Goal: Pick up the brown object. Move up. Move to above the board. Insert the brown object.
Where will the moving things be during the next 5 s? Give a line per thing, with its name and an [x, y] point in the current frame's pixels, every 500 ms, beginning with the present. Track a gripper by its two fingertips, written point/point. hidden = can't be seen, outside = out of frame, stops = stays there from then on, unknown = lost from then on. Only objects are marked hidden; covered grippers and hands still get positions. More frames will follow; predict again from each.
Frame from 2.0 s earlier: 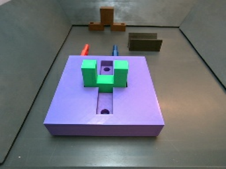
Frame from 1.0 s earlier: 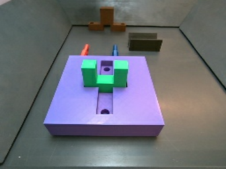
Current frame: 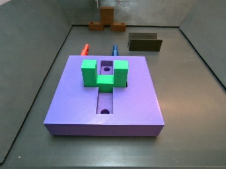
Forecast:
brown T-shaped block: [107, 20] [107, 20] [107, 21] [106, 20] [105, 18] hidden hidden hidden hidden hidden [117, 0]
gripper: [117, 7]/[99, 6] [116, 14]/[99, 13] [111, 14]/[103, 13] [109, 12]/[101, 11] [108, 10]/[100, 10] [109, 3]/[101, 3] outside outside outside outside outside

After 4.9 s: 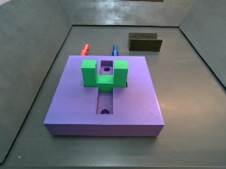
brown T-shaped block: [118, 0] [111, 1] [112, 7] [112, 14] [109, 21] [106, 28] [104, 35] [102, 43] [101, 56] [102, 67] [108, 75]
gripper: outside outside outside outside outside outside outside [101, 19]/[106, 12] [101, 40]/[104, 32] [102, 52]/[104, 43] [112, 58]/[112, 49]

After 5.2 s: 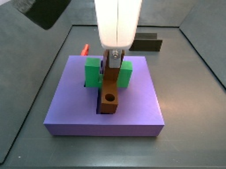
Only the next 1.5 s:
gripper: [114, 61]/[114, 51] [110, 63]/[110, 54] [111, 63]/[111, 54] [109, 69]/[110, 59]

